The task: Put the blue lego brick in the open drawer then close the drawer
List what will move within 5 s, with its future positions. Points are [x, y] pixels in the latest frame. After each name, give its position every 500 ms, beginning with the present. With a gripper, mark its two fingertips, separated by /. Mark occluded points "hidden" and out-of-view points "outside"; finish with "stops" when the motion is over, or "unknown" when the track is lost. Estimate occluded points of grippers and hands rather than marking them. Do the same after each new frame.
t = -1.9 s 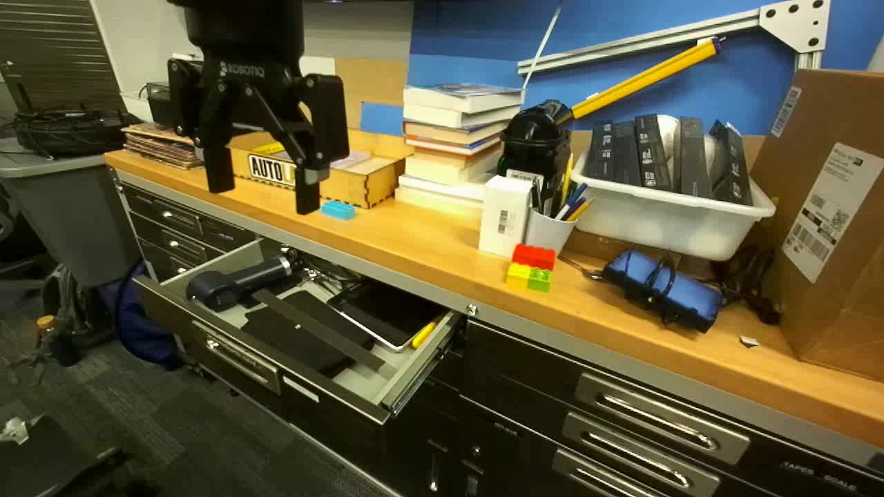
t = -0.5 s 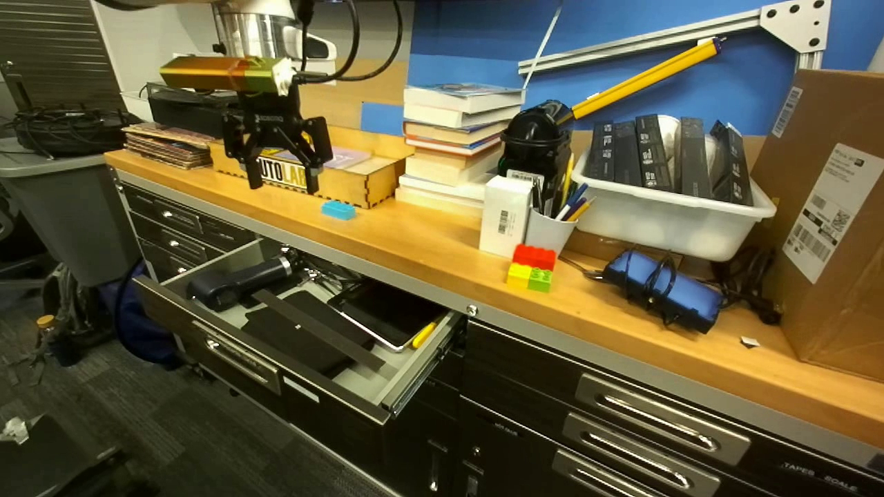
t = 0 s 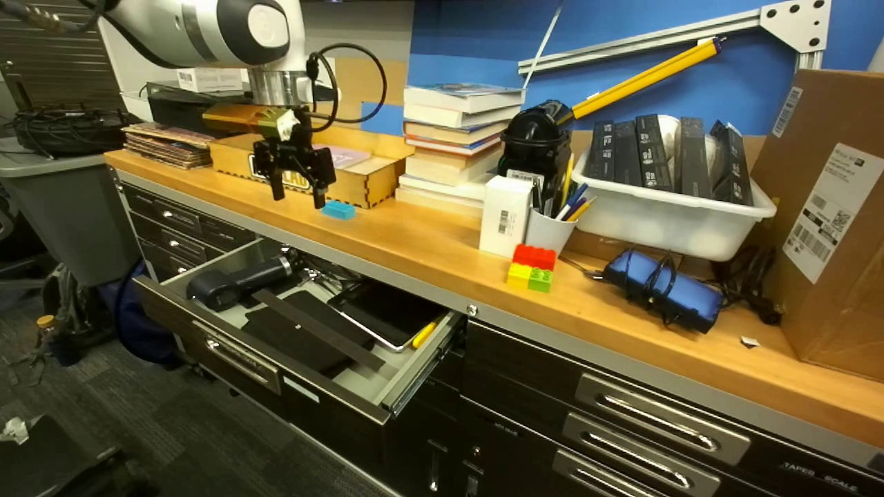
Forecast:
gripper: [321, 208]/[283, 201] [332, 210]/[299, 203] [354, 202]/[322, 196] [365, 199]/[333, 194] [366, 207]/[334, 202] [360, 213]/[330, 208] [351, 222]/[320, 214] [340, 226]/[321, 221] [332, 224]/[327, 223] [345, 216]/[325, 210] [337, 215]/[308, 206]

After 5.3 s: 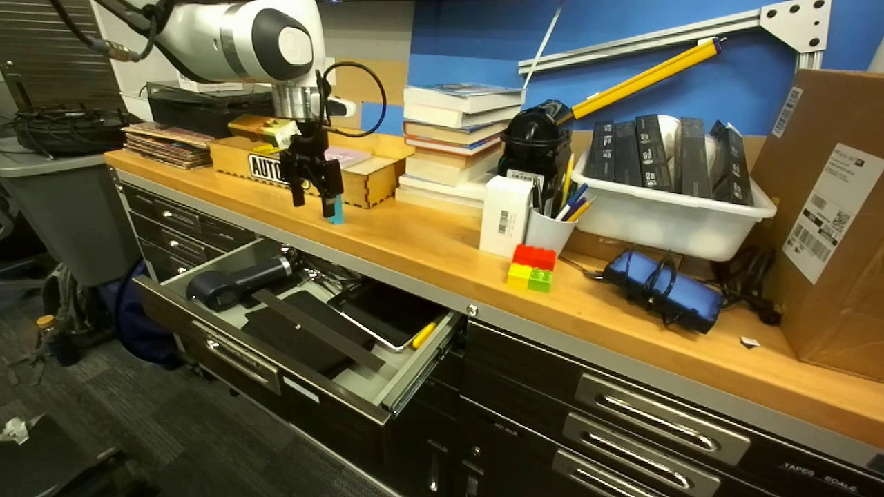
blue lego brick: [334, 208] [334, 208] [334, 207] [331, 211] [327, 238] [321, 297] [319, 333] [320, 334] [320, 334] [324, 331] [340, 318]
black metal drawer: [307, 326] [307, 326] [307, 326] [307, 326] [307, 326] [307, 326] [307, 326] [307, 326] [307, 326] [310, 324] [326, 315]
gripper: [330, 217]/[302, 207] [334, 210]/[309, 200] [348, 212]/[327, 204] [347, 212]/[338, 209] [334, 232]/[324, 230] [317, 280]/[303, 278] [317, 290]/[280, 287] [308, 308]/[263, 302] [288, 380]/[243, 363] [288, 394]/[245, 377] [303, 363]/[263, 352]

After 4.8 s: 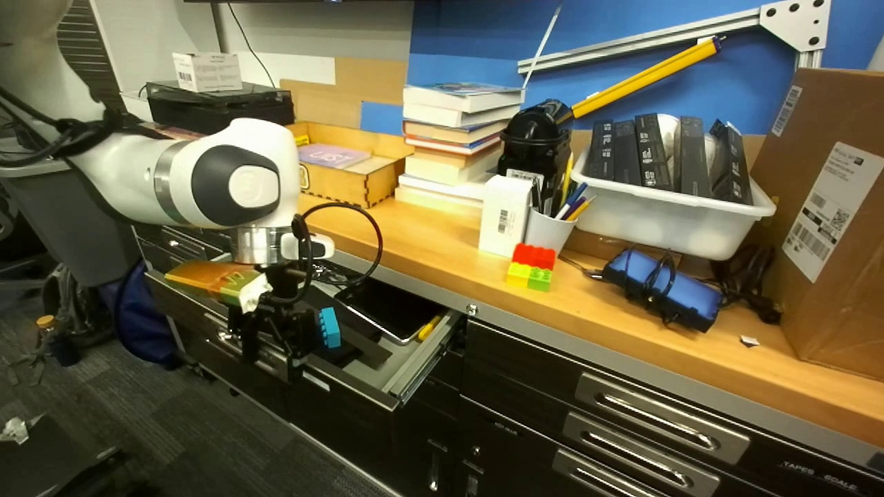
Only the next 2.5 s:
blue lego brick: [329, 327] [356, 305] [380, 289] hidden hidden hidden
black metal drawer: [315, 322] [343, 306] [367, 293] [379, 287] stops
gripper: [294, 380]/[253, 365] [319, 343]/[282, 334] [337, 314]/[305, 307] [338, 293]/[309, 284] [341, 288]/[314, 278] [332, 292]/[300, 285]

